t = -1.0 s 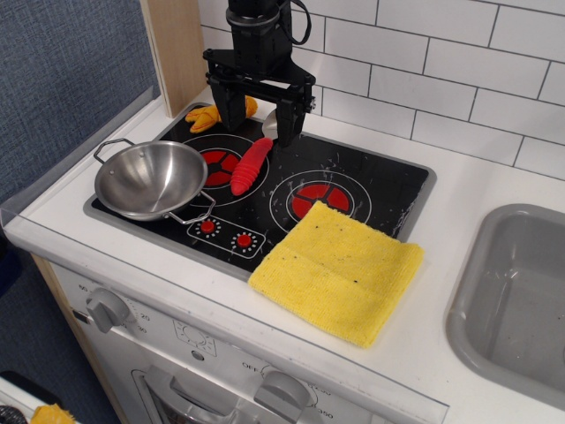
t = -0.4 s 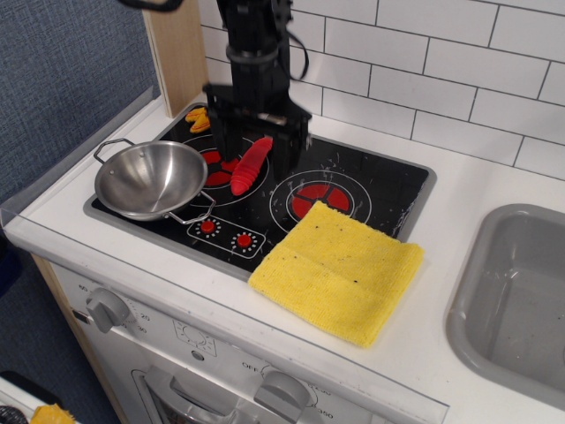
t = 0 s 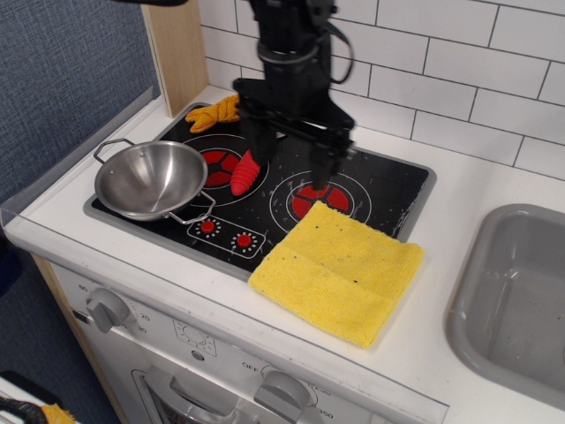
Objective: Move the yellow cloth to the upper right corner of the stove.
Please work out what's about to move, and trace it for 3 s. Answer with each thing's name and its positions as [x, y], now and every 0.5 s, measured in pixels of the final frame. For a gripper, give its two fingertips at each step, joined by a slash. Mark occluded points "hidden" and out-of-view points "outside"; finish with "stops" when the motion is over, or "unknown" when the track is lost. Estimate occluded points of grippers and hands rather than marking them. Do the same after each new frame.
yellow cloth: [337, 272] [337, 272] [343, 262] [358, 235] [372, 209] [383, 189] [377, 191]
black robot gripper: [260, 164]/[320, 188] [294, 223]/[349, 254] [320, 249]/[372, 282] [335, 224]/[388, 253] [351, 199]/[405, 224] [361, 174]/[415, 196] [345, 151]/[402, 175]

